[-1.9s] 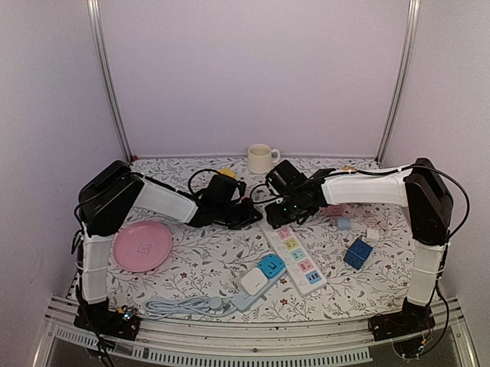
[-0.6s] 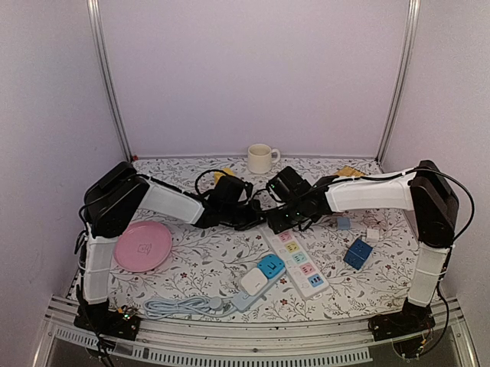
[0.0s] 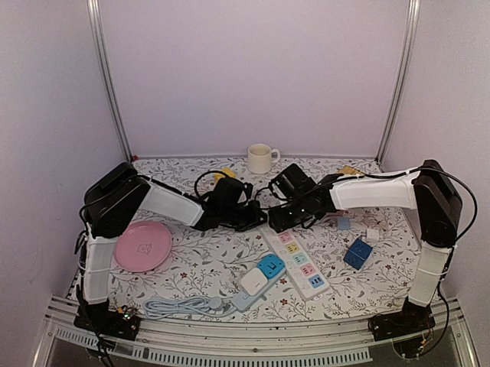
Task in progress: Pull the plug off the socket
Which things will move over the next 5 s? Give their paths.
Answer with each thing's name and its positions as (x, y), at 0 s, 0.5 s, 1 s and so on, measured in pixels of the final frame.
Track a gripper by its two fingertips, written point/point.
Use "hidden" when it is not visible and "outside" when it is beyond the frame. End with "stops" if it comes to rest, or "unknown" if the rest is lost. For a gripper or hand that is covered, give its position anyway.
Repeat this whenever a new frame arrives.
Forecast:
white cube adapter: hidden hidden (296, 183) (288, 186) (282, 188) (295, 187) stops
robot's left gripper: (267, 221)/(267, 221) (267, 221)/(267, 221) (262, 218)/(262, 218) (235, 200)/(238, 199) (221, 207)/(226, 206) (219, 212)/(226, 211) (229, 237)/(241, 237) (236, 272)/(252, 278) (240, 279)/(256, 286) (253, 281)/(261, 285) (256, 283)/(259, 285)
robot's right gripper: (270, 225)/(286, 218) (269, 219)/(286, 212) (288, 185)/(303, 185) (276, 179)/(288, 181) (276, 183)/(289, 188) (286, 175)/(305, 181) (288, 181)/(310, 183) (280, 228)/(297, 226) (267, 255)/(276, 254) (264, 264)/(271, 263) (262, 265)/(269, 264)

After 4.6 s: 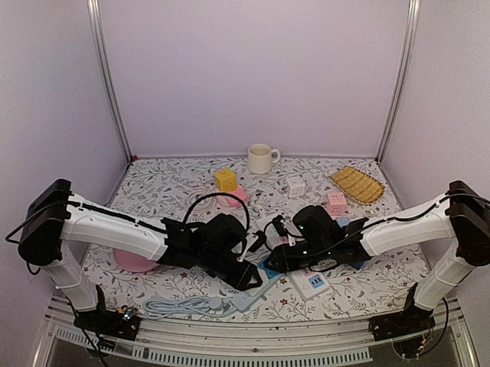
grey-blue corded power strip: (259, 287) (259, 287) (259, 290) (257, 285) (244, 268) (238, 265) (235, 262) (235, 261) (232, 258) (230, 255) (234, 255)
flat white plug: (255, 281) (255, 281) (255, 281) (252, 277) (239, 258) (232, 258) (228, 255) (228, 253) (225, 251) (222, 248) (218, 242)
bright blue square plug: (270, 266) (270, 267) (271, 268) (267, 263) (250, 241) (240, 242) (236, 239) (237, 236) (233, 233) (230, 229) (234, 229)
robot's left gripper: (254, 281)/(261, 285) (256, 283)/(260, 285) (254, 281)/(257, 283) (253, 281)/(256, 282) (238, 258)/(242, 259) (230, 258)/(235, 259) (228, 256)/(232, 257) (227, 254)/(232, 255) (224, 252)/(228, 252) (220, 248)/(224, 248) (224, 236)/(226, 235)
robot's right gripper: (264, 265)/(272, 264) (262, 265)/(269, 264) (262, 265)/(269, 264) (265, 264)/(272, 263) (260, 249)/(274, 248) (244, 234)/(263, 238) (237, 234)/(258, 241) (236, 232)/(250, 239) (234, 227)/(243, 233) (234, 222)/(242, 228) (240, 225)/(248, 230)

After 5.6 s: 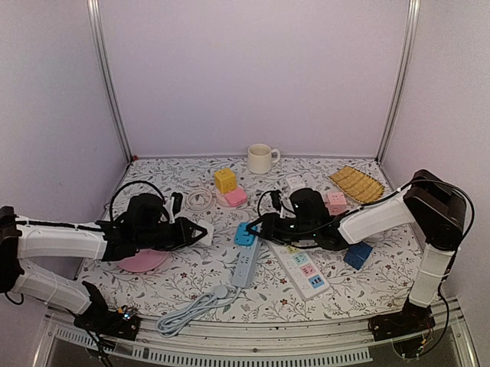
grey-blue corded power strip: (247, 260) (248, 262) (247, 262) (245, 259) (243, 257) (243, 252) (246, 249) (249, 244) (251, 240) (249, 241) (247, 238)
bright blue square plug: (245, 234) (246, 235) (244, 236) (241, 233) (237, 230) (237, 226) (238, 223) (240, 219) (240, 216) stops
robot's left gripper: (203, 234)/(206, 233) (200, 233)/(205, 231) (185, 226)/(202, 220) (217, 229)/(227, 226) (230, 235)/(235, 233) (236, 232)/(237, 232) (238, 231)/(238, 230) (239, 224)/(239, 222) stops
robot's right gripper: (248, 228)/(257, 232) (249, 230)/(258, 233) (247, 230)/(255, 232) (242, 228)/(249, 229) (240, 225)/(245, 226) (241, 221)/(244, 222) (241, 226)/(250, 228) (244, 241)/(250, 242) (246, 242)/(248, 243) (245, 243)/(247, 244) (242, 239)/(245, 241)

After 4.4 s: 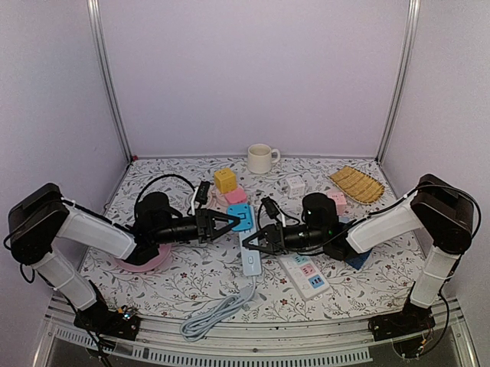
grey-blue corded power strip: (250, 242) (247, 239) (247, 237) (247, 238) (248, 235) (250, 231) (253, 226) (258, 221) (252, 238) (252, 246) (252, 246)
bright blue square plug: (239, 217) (237, 215) (236, 214) (236, 215) (237, 213) (239, 207) (240, 212) (236, 231) (220, 267) (215, 274) (210, 273)
robot's left gripper: (239, 223)/(239, 222) (237, 221)/(237, 220) (236, 220)/(237, 219) (237, 222)/(238, 221) (237, 221)/(239, 220) (240, 213)/(241, 212) (253, 245)/(250, 247) (235, 234)/(236, 235) (215, 277)/(217, 277) (213, 277)/(215, 277) (200, 273)/(212, 270)
robot's right gripper: (245, 242)/(248, 244) (242, 239)/(245, 241) (242, 238)/(245, 240) (243, 240)/(247, 241) (244, 239)/(247, 240) (245, 230)/(247, 231) (249, 219)/(252, 221) (253, 223)/(258, 225) (245, 246)/(251, 246) (242, 250)/(253, 250) (241, 248)/(261, 246)

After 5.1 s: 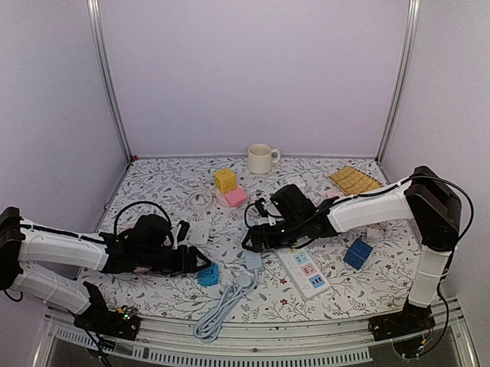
yellow cube adapter: (225, 180) (225, 180) (225, 181) (226, 182) (225, 182) (220, 184) (224, 180) (240, 183) (250, 183) stops
pink square plug: (235, 196) (235, 196) (235, 196) (235, 196) (234, 196) (221, 201) (221, 201) (232, 210) (242, 213) stops
round pale pink socket: (230, 198) (230, 198) (230, 198) (230, 198) (230, 197) (222, 199) (227, 196) (242, 203) (252, 205) stops
robot's left gripper: (197, 267)/(211, 264) (195, 231)/(217, 227) (198, 187)/(226, 182) (211, 178)/(237, 173) (210, 180)/(231, 175) (209, 182)/(225, 178) (213, 174)/(229, 170) (233, 181)/(248, 180) (241, 180)/(258, 180) stops
robot's right gripper: (243, 245)/(265, 243) (252, 230)/(277, 227) (268, 210)/(293, 210) (273, 208)/(299, 207) (276, 210)/(301, 210) (275, 210)/(300, 210) (268, 207)/(289, 211) (255, 199)/(272, 206) (259, 198)/(268, 204) (262, 199)/(266, 203) (262, 200)/(267, 204)

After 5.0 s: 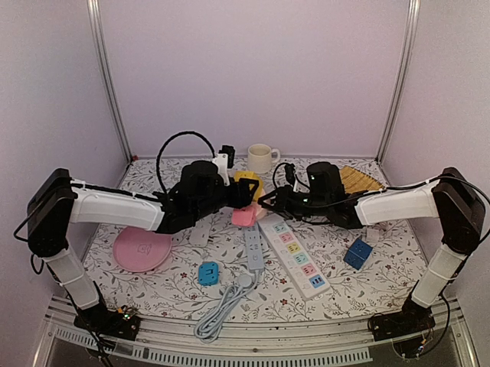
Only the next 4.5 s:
yellow cube adapter: (247, 186) (247, 190) (245, 189) (245, 190) (246, 191) (253, 186) (230, 173) (200, 194) (202, 207) (198, 209)
pink square plug: (243, 216) (241, 219) (240, 219) (240, 221) (240, 222) (260, 221) (272, 217) (276, 211) stops
round pale pink socket: (252, 208) (251, 210) (250, 210) (250, 212) (251, 213) (269, 212) (281, 207) (284, 200) stops
robot's left gripper: (241, 182)/(258, 184) (240, 185)/(258, 188) (239, 184)/(257, 188) (239, 185)/(258, 190) (240, 187)/(256, 190) (250, 181)/(269, 188) (217, 168)/(234, 166) (194, 193)/(208, 187) (196, 206)/(209, 199) (186, 208)/(205, 199)
robot's right gripper: (262, 200)/(267, 204) (261, 204)/(266, 207) (260, 204)/(265, 207) (260, 206)/(265, 209) (261, 207)/(266, 211) (282, 210)/(288, 214) (287, 206)/(293, 210) (293, 198)/(298, 202) stops

